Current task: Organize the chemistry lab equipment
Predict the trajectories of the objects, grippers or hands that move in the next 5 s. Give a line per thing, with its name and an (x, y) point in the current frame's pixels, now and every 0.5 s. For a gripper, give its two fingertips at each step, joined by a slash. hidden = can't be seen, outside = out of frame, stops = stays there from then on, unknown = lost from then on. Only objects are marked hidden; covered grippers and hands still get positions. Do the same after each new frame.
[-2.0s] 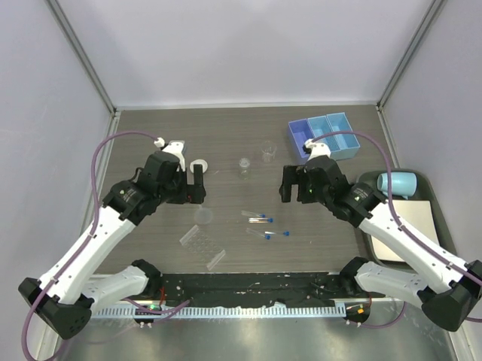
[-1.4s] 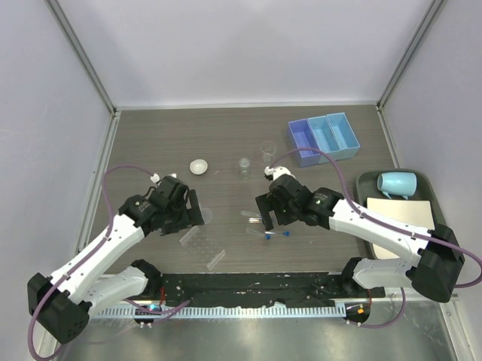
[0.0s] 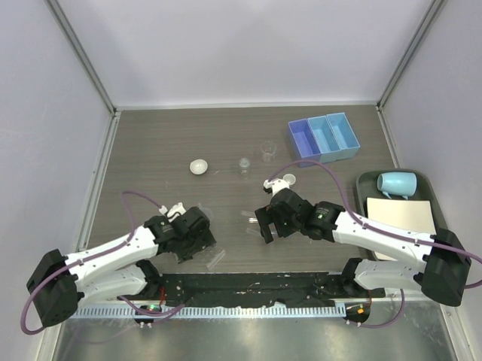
clear test tube rack: (203, 247) (207, 245) (211, 242) (210, 242) (208, 243) (256, 224) (304, 215) (317, 211) stops
robot's left gripper: (191, 256)/(213, 243) (196, 252)/(212, 242) (201, 247)/(208, 242) (206, 241)/(207, 240) (206, 244)/(206, 244) (248, 226)/(248, 226) (308, 211)/(308, 211) (320, 217)/(321, 217) (317, 204)/(319, 203) (314, 208)/(320, 205) (306, 209)/(315, 207)
robot's right gripper: (263, 233)/(286, 221) (262, 235)/(285, 224) (260, 242)/(282, 229) (258, 243)/(281, 230) (262, 237)/(286, 226) (283, 202)/(313, 199) (299, 200)/(330, 201) (300, 202)/(330, 202) (296, 205)/(325, 205) (294, 207)/(322, 206) (292, 208)/(321, 208)

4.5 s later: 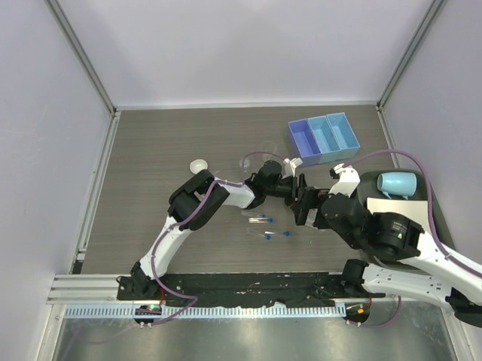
robot's left gripper: (315, 207)/(320, 205) (306, 209)/(316, 207) (277, 203)/(289, 202) (233, 215)/(247, 217) (238, 229)/(249, 240) (247, 228)/(255, 241) (253, 225)/(259, 237) (256, 222)/(261, 234) (259, 224)/(264, 237) (260, 230)/(263, 236) (253, 236)/(254, 239)
robot's right gripper: (294, 207)/(322, 206) (292, 208)/(320, 208) (293, 207)/(322, 206) (283, 207)/(313, 203) (281, 210)/(310, 206) (295, 211)/(324, 208) (314, 207)/(343, 205) (314, 207)/(343, 204) (314, 209)/(343, 206) (313, 209)/(342, 206) (307, 210)/(336, 207)

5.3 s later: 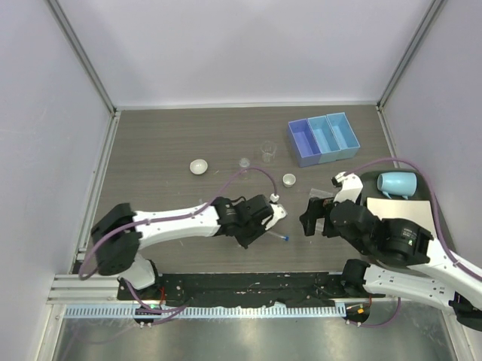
robot's left gripper: (249, 239)/(250, 242) (257, 250)/(259, 252) (259, 253)/(260, 255) (257, 251)/(257, 254) (256, 249)/(256, 252) (249, 230)/(259, 250) (221, 212)/(243, 223) (212, 217)/(235, 227) (211, 218)/(233, 229) stops
robot's right gripper: (301, 217)/(329, 213) (276, 236)/(299, 226) (264, 243)/(278, 235) (258, 243)/(264, 239) (258, 242)/(261, 240) (265, 234)/(268, 233) (300, 194)/(304, 194) (314, 180)/(317, 181) (315, 179)/(319, 180) (319, 181)/(322, 182) (317, 185)/(321, 186)

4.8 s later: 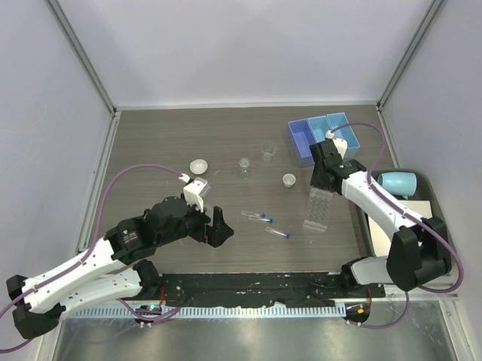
robot's left gripper: (211, 219)/(233, 230) (211, 220)/(233, 231) (213, 221)/(235, 232) (220, 216)/(244, 229) (235, 205)/(251, 226) (252, 206)/(261, 230) (255, 203)/(263, 225) (252, 204)/(261, 224) (254, 205)/(265, 223) (251, 204)/(263, 223) (247, 206)/(256, 218)
robot's right gripper: (318, 183)/(322, 184) (316, 186)/(320, 187) (312, 186)/(324, 189) (311, 176)/(327, 178) (294, 191)/(311, 190) (302, 200)/(319, 198) (302, 201)/(319, 199) (298, 202)/(315, 200) (303, 204)/(319, 202) (304, 208)/(320, 206) (306, 210)/(317, 209)

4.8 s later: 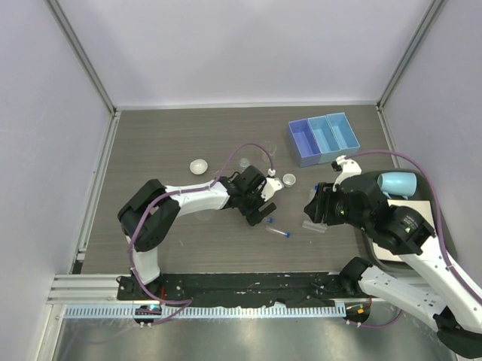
robot's left gripper: (247, 204)/(259, 221) (249, 210)/(253, 215) (250, 213)/(260, 223) (248, 215)/(260, 223) (249, 219)/(262, 226) (251, 225)/(264, 233) (257, 221)/(270, 229) (263, 221)/(268, 224) (264, 223)/(266, 224) (261, 224)/(263, 225) (240, 232)/(242, 233)
robot's right gripper: (306, 209)/(319, 208) (307, 210)/(318, 209) (307, 210)/(318, 209) (309, 211)/(319, 210) (308, 212)/(319, 211) (308, 212)/(318, 211) (308, 212)/(318, 211) (307, 213)/(317, 213) (306, 214)/(316, 214) (304, 214)/(314, 214) (299, 216)/(309, 215)

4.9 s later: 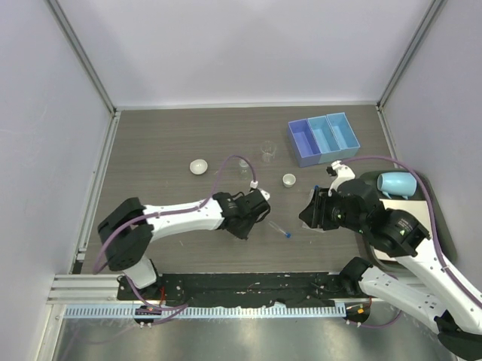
robot's left gripper: (240, 232)/(242, 234) (243, 241)/(245, 243) (252, 253)/(253, 254) (253, 255)/(253, 257) (253, 255)/(254, 257) (253, 255)/(254, 257) (253, 254)/(254, 256) (251, 252)/(253, 255) (236, 219)/(254, 237) (223, 224)/(244, 240) (214, 222)/(236, 236)
robot's right gripper: (300, 215)/(310, 214) (286, 236)/(294, 233) (271, 243)/(278, 241) (258, 250)/(262, 248) (257, 246)/(261, 244) (259, 244)/(263, 242) (260, 244)/(264, 242) (261, 242)/(262, 241) (270, 228)/(271, 228) (305, 196)/(306, 196) (321, 189)/(322, 189)

